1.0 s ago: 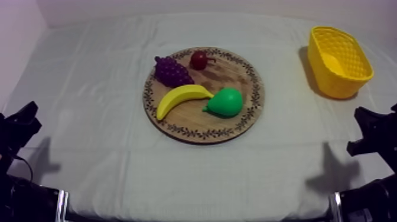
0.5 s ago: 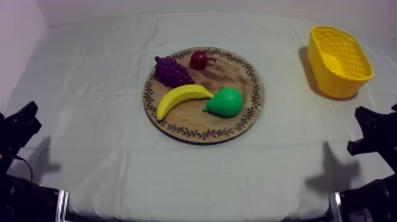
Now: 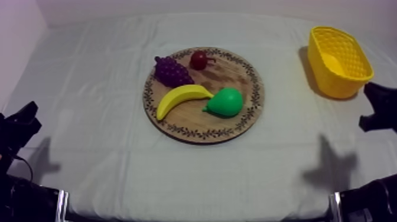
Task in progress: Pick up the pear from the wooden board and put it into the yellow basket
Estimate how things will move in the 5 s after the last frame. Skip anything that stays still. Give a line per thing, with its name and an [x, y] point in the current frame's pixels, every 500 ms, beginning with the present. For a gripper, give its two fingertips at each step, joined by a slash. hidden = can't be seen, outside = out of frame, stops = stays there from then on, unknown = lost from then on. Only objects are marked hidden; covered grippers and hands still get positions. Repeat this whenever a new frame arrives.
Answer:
green toy pear: [225, 102] [225, 102] [225, 102] [225, 102] [225, 102] [225, 102] [225, 102] [226, 101] [235, 86] [273, 35] [333, 6]
robot's right gripper: [363, 87]/[363, 87] [369, 21]/[369, 21] outside [280, 28]/[280, 27] [259, 71]/[274, 42] [238, 97]/[249, 68] [220, 112]/[231, 85] [218, 120]/[228, 96] [228, 108]/[235, 91] [263, 45]/[276, 31] [322, 6]/[341, 4]

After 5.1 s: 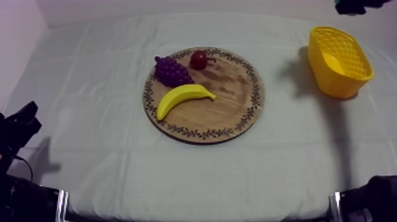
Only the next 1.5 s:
green toy pear: [345, 0] [341, 21] [338, 43] [335, 60]
robot's right gripper: [331, 8]/[349, 8] [334, 34]/[353, 36] [337, 41]/[360, 45] [362, 28]/[385, 36]

